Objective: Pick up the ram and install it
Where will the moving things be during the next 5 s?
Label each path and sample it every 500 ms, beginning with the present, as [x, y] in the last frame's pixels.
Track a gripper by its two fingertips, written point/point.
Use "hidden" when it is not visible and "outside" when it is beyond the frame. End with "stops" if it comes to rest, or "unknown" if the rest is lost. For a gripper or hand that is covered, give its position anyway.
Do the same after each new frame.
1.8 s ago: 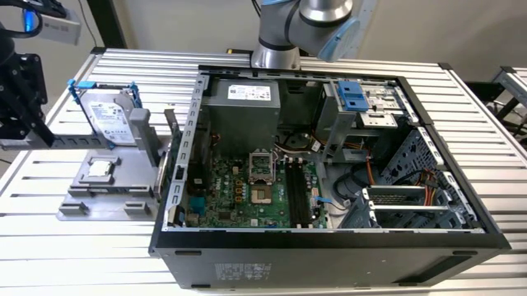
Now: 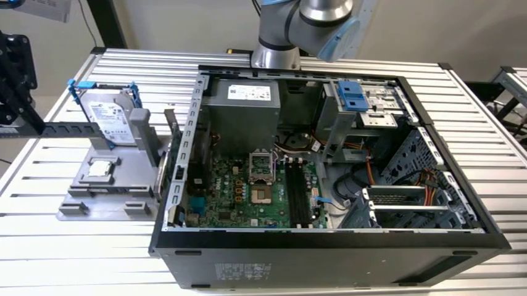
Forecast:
RAM stick: [44, 130] [46, 130] [48, 130] [51, 130] [52, 130] [53, 130] [49, 126] [47, 122] [48, 122] [55, 122] [63, 122]
gripper: [37, 132]/[37, 132] [38, 132]/[38, 132] [41, 132]/[41, 132] [43, 132]/[43, 132] [45, 132]/[45, 132] [45, 132]/[45, 132] [43, 128]/[43, 128] [39, 124]/[39, 124] [40, 123]/[40, 123] [45, 124]/[45, 124] [55, 124]/[55, 124]

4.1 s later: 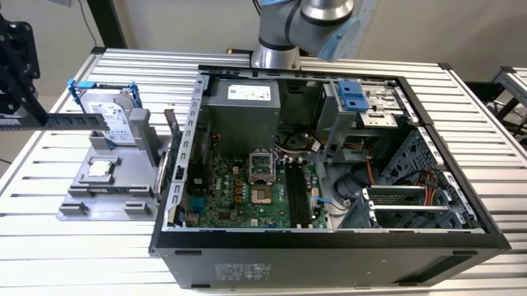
RAM stick: [48, 122] [56, 122] [65, 122] [74, 122] [82, 122] [91, 123] [99, 123] [106, 123] [114, 123] [123, 123] [135, 123]
gripper: [40, 123]/[40, 123] [47, 124]/[47, 124] [57, 124]/[57, 124] [65, 124]/[65, 124] [73, 124]/[73, 124] [86, 124]/[86, 124] [94, 124]/[94, 124] [101, 124]/[101, 124] [107, 124]/[107, 124] [118, 124]/[118, 124] [131, 125]/[131, 125]

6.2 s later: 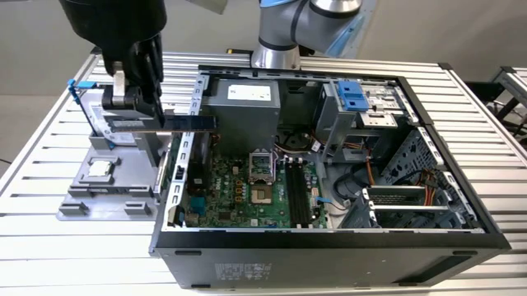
RAM stick: [161, 123] [172, 123] [182, 124] [193, 124] [202, 124] [211, 124] [220, 124] [228, 124] [236, 124] [245, 124] [253, 125]
gripper: [157, 125]/[157, 125] [168, 125]/[168, 125] [178, 125]/[178, 125] [187, 125]/[187, 125] [196, 125]/[196, 125] [205, 126]/[205, 126] [214, 126]/[214, 126] [222, 126]/[222, 126] [231, 126]/[231, 126] [239, 126]/[239, 126] [247, 126]/[247, 126]

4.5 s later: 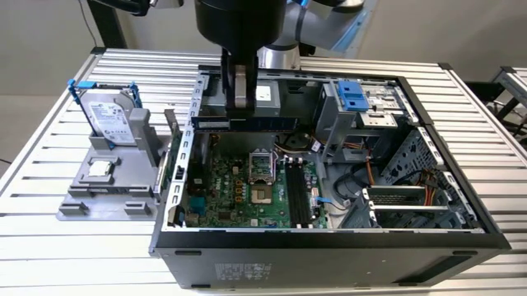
RAM stick: [245, 124] [253, 125] [262, 125] [270, 125] [277, 125] [285, 125] [293, 125] [299, 126] [306, 126] [312, 126] [318, 126]
gripper: [239, 126]/[239, 126] [247, 126]/[247, 126] [256, 126]/[256, 126] [265, 126]/[265, 126] [273, 126]/[273, 126] [281, 127]/[281, 127] [287, 127]/[287, 127] [294, 127]/[294, 127] [299, 127]/[299, 127] [305, 127]/[305, 127] [311, 127]/[311, 127]

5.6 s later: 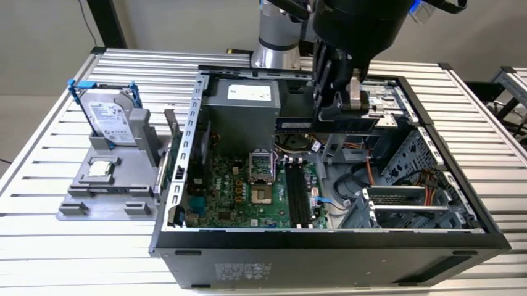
RAM stick: [326, 126] [331, 125] [335, 125] [335, 126] [335, 124] [334, 120] [333, 115] [331, 111] [330, 107] [329, 105] [328, 103]
gripper: [318, 126]/[318, 126] [324, 126]/[324, 126] [327, 126]/[327, 126] [328, 126]/[328, 126] [327, 124]/[327, 124] [325, 118]/[325, 118] [323, 112]/[323, 112] [323, 109]/[323, 109] [322, 109]/[322, 109] [322, 108]/[322, 108] [321, 104]/[321, 104]

